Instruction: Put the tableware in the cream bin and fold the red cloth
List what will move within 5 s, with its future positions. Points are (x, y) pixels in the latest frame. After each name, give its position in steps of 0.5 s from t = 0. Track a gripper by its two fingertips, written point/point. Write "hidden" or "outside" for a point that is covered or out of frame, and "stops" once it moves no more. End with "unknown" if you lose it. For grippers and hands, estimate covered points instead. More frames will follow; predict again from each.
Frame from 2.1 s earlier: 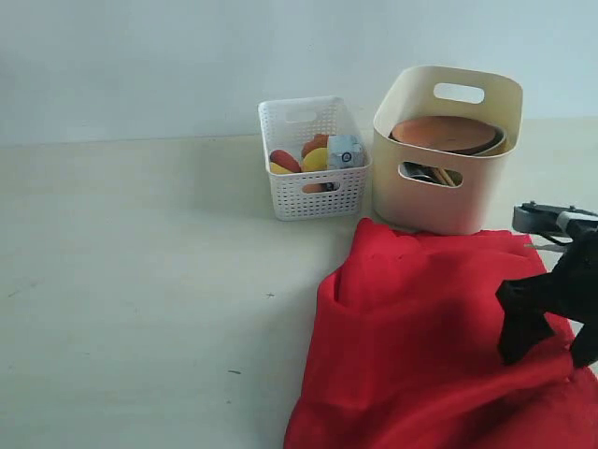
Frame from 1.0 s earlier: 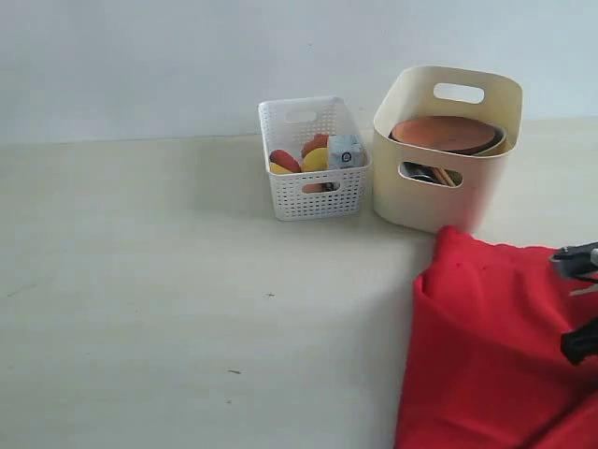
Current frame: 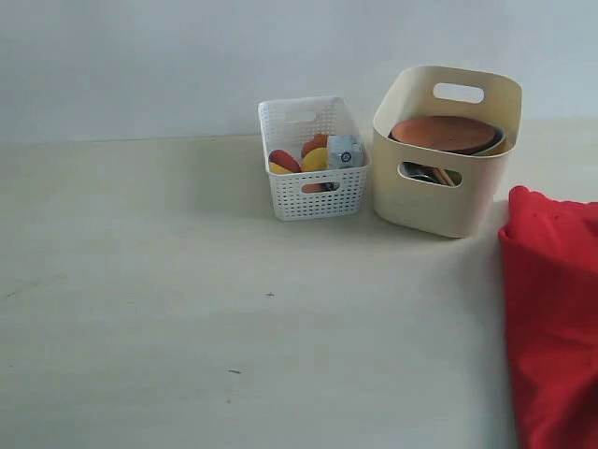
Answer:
red cloth: (565, 313) (565, 239) (556, 189) stops
cream bin: (446, 152) (446, 152) (446, 152) (446, 152) (446, 152) (443, 150) (440, 147) (429, 142) stops
robot's right gripper: outside outside outside outside outside (570, 55)/outside (512, 118)/(564, 124) (475, 108)/(520, 120) (497, 72)/(547, 82) outside outside

